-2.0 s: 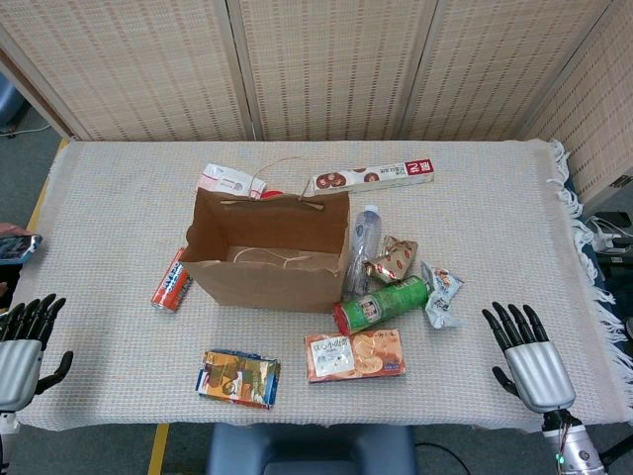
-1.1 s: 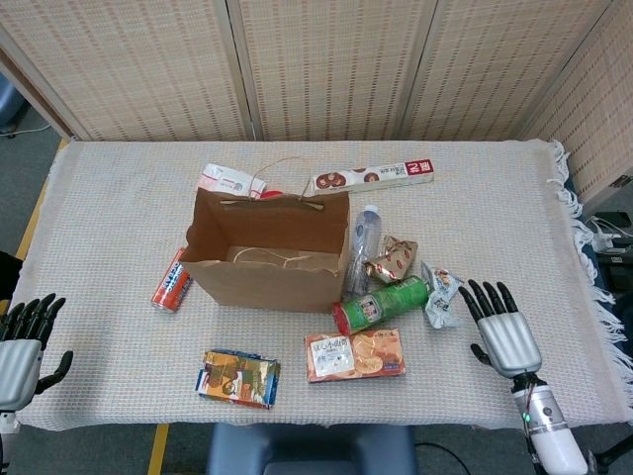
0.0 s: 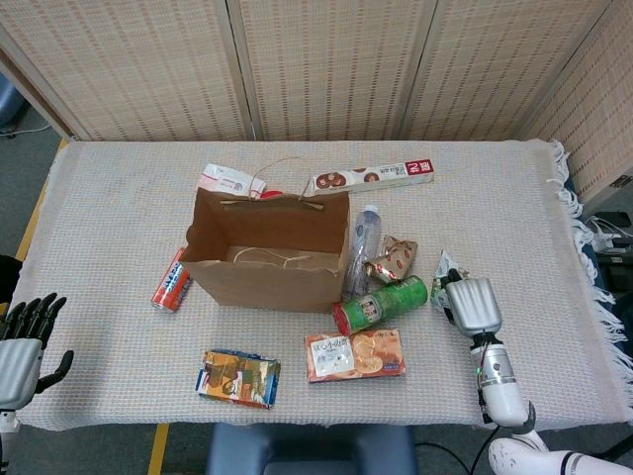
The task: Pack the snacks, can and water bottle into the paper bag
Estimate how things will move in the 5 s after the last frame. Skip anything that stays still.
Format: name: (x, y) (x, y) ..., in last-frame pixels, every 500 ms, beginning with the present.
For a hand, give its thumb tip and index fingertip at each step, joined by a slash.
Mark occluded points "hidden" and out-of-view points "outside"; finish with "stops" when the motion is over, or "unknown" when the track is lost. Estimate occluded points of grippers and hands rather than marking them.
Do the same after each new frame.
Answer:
light blue and white snack pouch: (448, 283) (416, 216) (314, 202) (309, 214) (297, 243) (302, 262) stops
green chip can with red lid: (381, 305) (381, 305) (381, 305) (381, 305) (381, 305) (381, 305) (381, 305) (381, 305) (387, 299) (388, 274) (343, 229)
gold foil snack packet: (393, 260) (393, 260) (393, 260) (393, 260) (393, 260) (393, 260) (393, 260) (394, 260) (405, 253) (413, 227) (374, 167)
right robot hand: (444, 308)/(441, 280) (414, 253)/(416, 224) (319, 247)/(308, 211) (304, 251)/(285, 202) (332, 251)/(309, 178) (393, 284)/(371, 216) (411, 326)/(380, 269) (386, 323)/(356, 276) (385, 316)/(364, 277) (388, 295)/(374, 253) (342, 253)/(330, 202)

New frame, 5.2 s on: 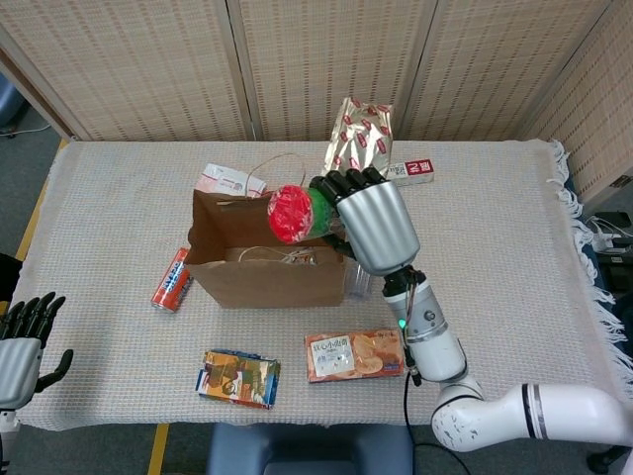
green chip can with red lid: (325, 211) (283, 217) (281, 229) (278, 236) (264, 243) (230, 246) (225, 257) (226, 264) stops
gold foil snack packet: (359, 142) (310, 148) (300, 162) (290, 169) (287, 174) (294, 185) stops
right robot hand: (324, 237)/(313, 181) (276, 247)/(256, 195) (268, 257)/(249, 213) (263, 264)/(241, 225) (259, 266)/(234, 223) (263, 257)/(239, 204) (339, 244)/(315, 186) (400, 253)/(375, 203) (387, 276)/(366, 242) (365, 285)/(348, 260) (362, 284)/(347, 265)

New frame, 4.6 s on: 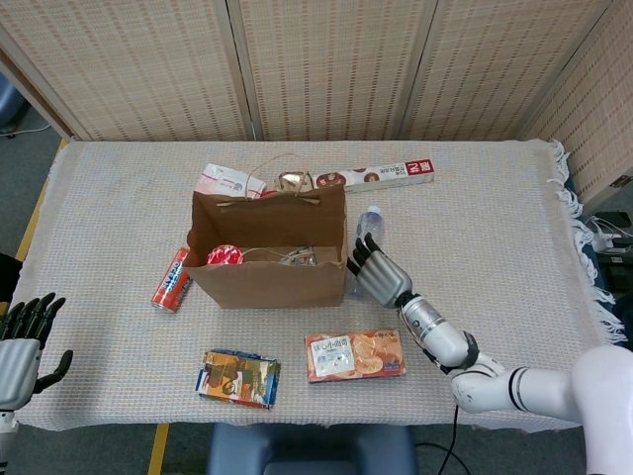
clear water bottle: (364, 254) (363, 253) (370, 259) (374, 254) (383, 238) (397, 177) (326, 163) (294, 190) (271, 220) (250, 243) (244, 243)
right robot hand: (364, 285)/(347, 260) (362, 284)/(347, 266) (368, 283)/(346, 273) (373, 279)/(349, 271) (382, 268)/(356, 259) (398, 229)/(366, 209) (349, 209)/(292, 197) (324, 229)/(264, 220) (318, 234)/(249, 223) (316, 235)/(245, 217) (336, 247)/(297, 204)

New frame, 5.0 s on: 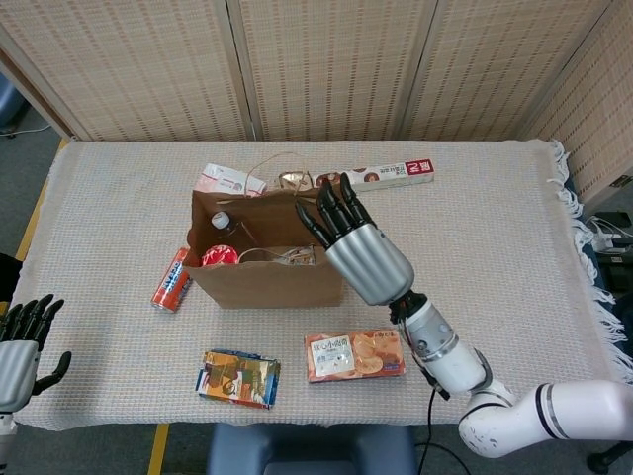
orange cookie box: (354, 355) (354, 355) (354, 355) (352, 353) (355, 349) (369, 304) (363, 238) (302, 204) (285, 202) (294, 236) (293, 235)
right robot hand: (336, 247)/(297, 204) (416, 330)/(379, 271) (423, 376)/(384, 316) (391, 378)/(354, 322) (383, 371)/(353, 320) (395, 335)/(374, 278) (393, 275)/(372, 210) (324, 240)/(296, 186) (290, 241)/(265, 181) (305, 240)/(275, 173) (410, 249)/(383, 183)

